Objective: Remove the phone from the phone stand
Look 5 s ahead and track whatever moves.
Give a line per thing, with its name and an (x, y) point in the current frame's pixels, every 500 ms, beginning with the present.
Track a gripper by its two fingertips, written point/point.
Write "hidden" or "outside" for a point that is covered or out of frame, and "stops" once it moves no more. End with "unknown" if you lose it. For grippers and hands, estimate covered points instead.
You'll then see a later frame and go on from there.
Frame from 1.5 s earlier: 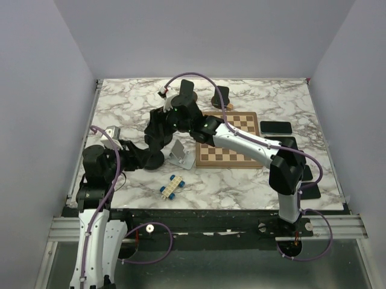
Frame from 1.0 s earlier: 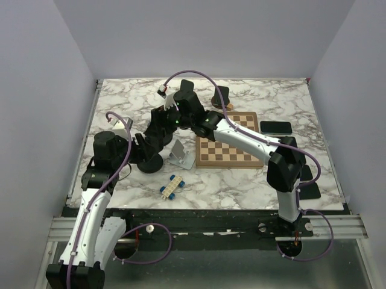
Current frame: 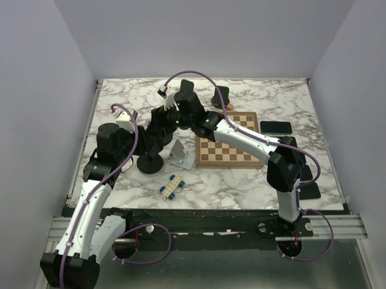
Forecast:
robot's left gripper: (147, 139)/(156, 140) (150, 139)/(154, 140) (150, 140)/(155, 141) (150, 140)/(155, 141) (151, 140)/(155, 141) (150, 140)/(155, 140) (148, 141)/(156, 142) (149, 141)/(157, 142) (150, 142)/(155, 143) (151, 144)/(156, 145) (151, 148)/(156, 149)

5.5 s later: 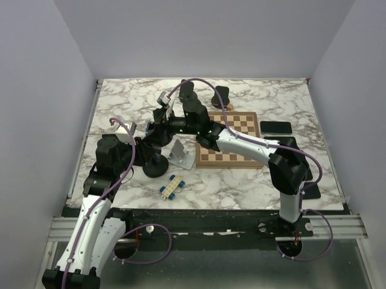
blue-edged black phone: (153, 142) (153, 142) (154, 142) (158, 143) (164, 143) (183, 145) (202, 145) (221, 138) (240, 132) (265, 109) (268, 102)
robot's left gripper: (151, 149)/(155, 149) (151, 149)/(155, 150) (150, 150)/(155, 151) (149, 152)/(154, 152) (146, 153)/(153, 154) (133, 138)/(150, 138) (138, 101)/(153, 99) (135, 100)/(154, 102) stops
robot's right gripper: (144, 138)/(151, 127) (145, 139)/(148, 127) (147, 141)/(148, 129) (150, 142)/(152, 132) (157, 137)/(159, 127) (171, 139)/(178, 130) (199, 131)/(211, 127) (221, 123)/(235, 125) (246, 113)/(260, 121) (273, 97)/(278, 111) (278, 94)/(278, 108)

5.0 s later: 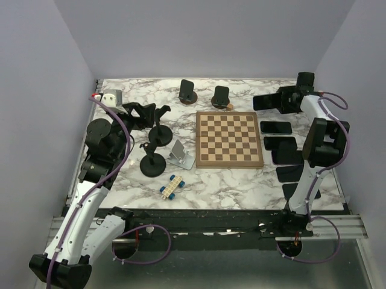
blue-edged black phone: (268, 102) (269, 105) (271, 108) (272, 111) (274, 112) (277, 113) stops
robot's left gripper: (134, 102)/(153, 103) (135, 102)/(153, 102) (136, 101)/(153, 100) (136, 101)/(153, 100) (136, 100)/(153, 100) (137, 100)/(154, 100) (138, 100)/(154, 100) (138, 100)/(155, 100) (138, 100)/(155, 100) (139, 100)/(156, 101) (126, 106)/(147, 111)
robot's right gripper: (278, 94)/(278, 108) (276, 100)/(275, 113) (279, 104)/(279, 117) (281, 108)/(281, 121) (289, 109)/(289, 122) (289, 109)/(289, 122) (289, 106)/(289, 123) (290, 105)/(292, 122) (283, 103)/(290, 121) (295, 97)/(305, 114) (309, 101)/(322, 113)

